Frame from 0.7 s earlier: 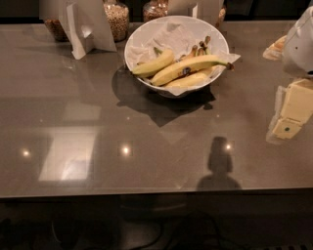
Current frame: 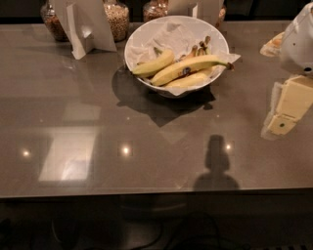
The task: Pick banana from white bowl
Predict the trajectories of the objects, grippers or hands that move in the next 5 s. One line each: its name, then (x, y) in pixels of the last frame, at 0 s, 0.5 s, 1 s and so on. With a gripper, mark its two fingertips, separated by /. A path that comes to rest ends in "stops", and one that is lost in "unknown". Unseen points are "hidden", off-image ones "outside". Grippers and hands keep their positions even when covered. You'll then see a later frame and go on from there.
robot gripper: (267, 137)/(262, 52) (248, 121)/(250, 40) (228, 102)/(236, 27) (209, 91)/(217, 24) (197, 82)/(203, 30) (187, 74)/(191, 40) (186, 72)/(189, 45) (190, 73)/(192, 47) (194, 74)/(195, 49) (194, 73)/(196, 51) (194, 71)/(196, 54)

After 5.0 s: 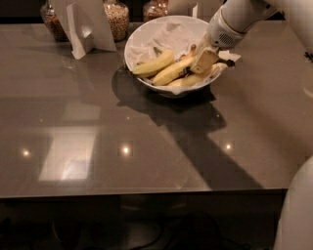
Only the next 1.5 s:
robot gripper: (194, 71)/(196, 54) (195, 69)/(196, 52) (196, 67)/(197, 50) (197, 65)/(198, 49)

